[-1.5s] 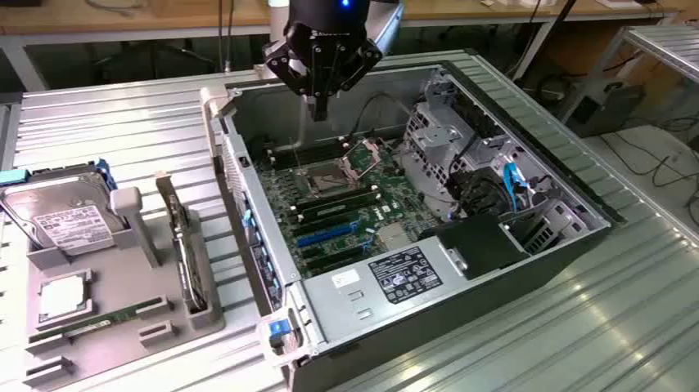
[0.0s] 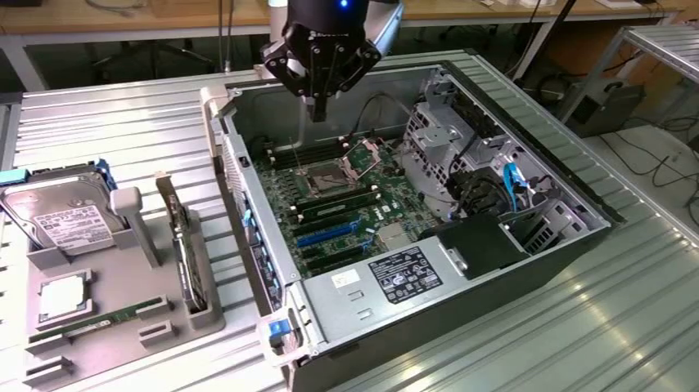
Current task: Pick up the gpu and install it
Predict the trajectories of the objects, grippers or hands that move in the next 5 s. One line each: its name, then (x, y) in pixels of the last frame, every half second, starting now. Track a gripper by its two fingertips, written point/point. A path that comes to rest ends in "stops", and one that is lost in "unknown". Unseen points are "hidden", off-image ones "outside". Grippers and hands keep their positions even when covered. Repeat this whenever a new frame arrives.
gripper: (318, 117)/(317, 117) (305, 124)/(304, 124) (286, 132)/(285, 133) (258, 144)/(258, 144) (233, 154)/(233, 154) (203, 168)/(202, 168) (178, 182)/(178, 182) (168, 192)/(167, 192) stops

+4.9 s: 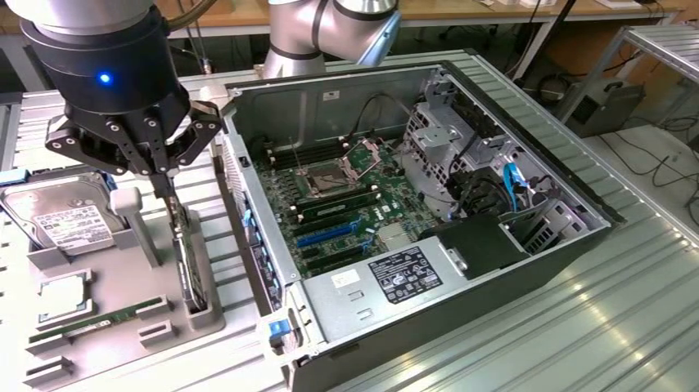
gripper: (167, 192)/(167, 192) (178, 190)/(156, 194) (187, 187)/(146, 195) (191, 190)/(143, 199) (189, 199)/(142, 207) (190, 207)/(144, 216) (191, 215)/(147, 224) (193, 221)/(149, 229) (193, 226)/(150, 234) (192, 232)/(150, 240) (193, 235)/(152, 244)

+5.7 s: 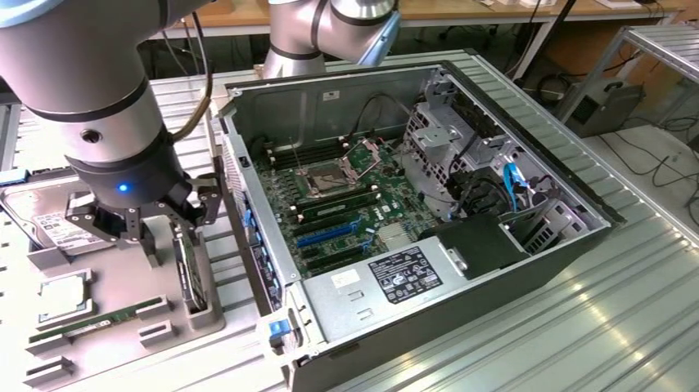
gripper: (195, 241)/(155, 249) (196, 244)/(156, 252) (197, 248)/(158, 255) (198, 251)/(160, 259) (199, 252)/(161, 259) (200, 255)/(163, 262) (201, 255)/(164, 262) (201, 254)/(164, 262) (201, 253)/(163, 260) (199, 253)/(163, 261) (193, 255)/(170, 260)

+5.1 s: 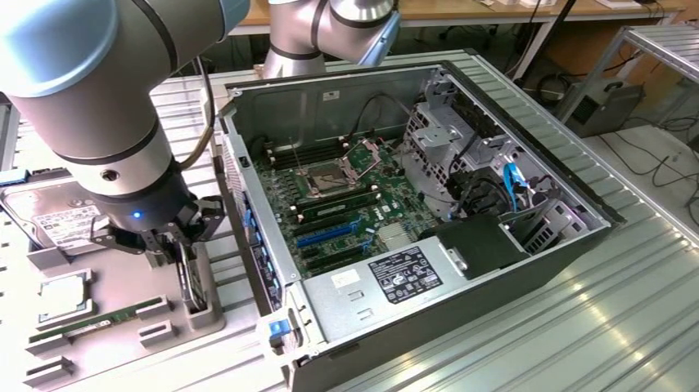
graphics card: (183, 250) (183, 250) (182, 250) (182, 249) (180, 244) (177, 235) (177, 224) (176, 212) (176, 201) (187, 188) (201, 175)
gripper: (193, 255)/(170, 260) (189, 256)/(174, 259) (189, 255)/(174, 259) (190, 254)/(176, 258) (189, 250)/(175, 254) (187, 239)/(172, 243) (185, 225)/(170, 229) (185, 210)/(169, 213) (187, 195)/(169, 199) (190, 181)/(172, 185) (202, 164)/(183, 167)

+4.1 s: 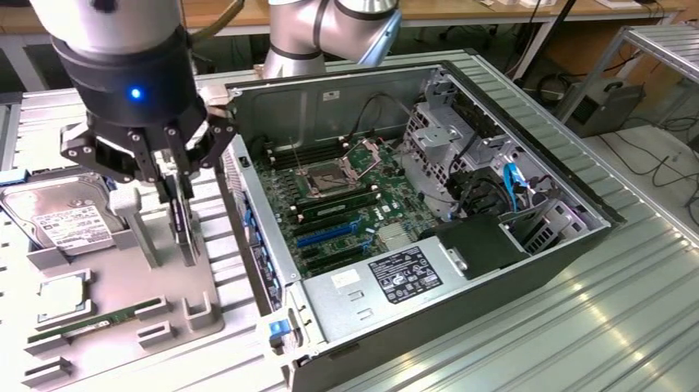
graphics card: (176, 198) (190, 185) (204, 173) (218, 160) (232, 147) (254, 143) (277, 138) (302, 136) (331, 133) (350, 132) (365, 132)
gripper: (187, 193)/(170, 196) (191, 179)/(173, 182) (205, 160)/(186, 163) (221, 140)/(201, 143) (239, 133)/(220, 135) (260, 129)/(242, 130) (283, 125)/(266, 126) (306, 122)/(290, 123) (328, 121)/(313, 122) (351, 121)/(337, 123) (370, 123)/(358, 124)

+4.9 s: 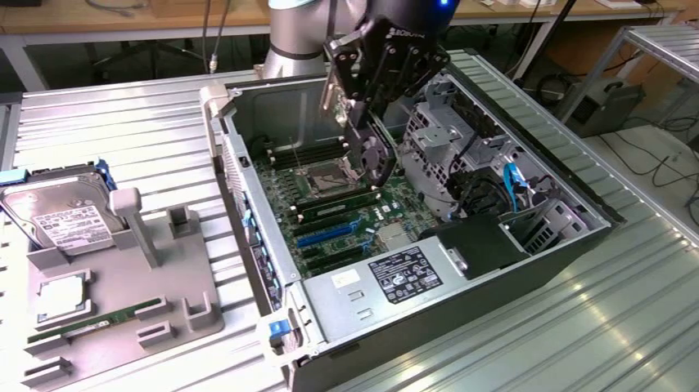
graphics card: (364, 132) (370, 132) (377, 132) (383, 132) stops
gripper: (366, 122)/(353, 123) (386, 124)/(374, 125) (396, 126)/(384, 127) (396, 127)/(384, 128) (396, 127)/(384, 128) (396, 127)/(384, 128) (396, 127)/(385, 129) (397, 128)/(387, 131) stops

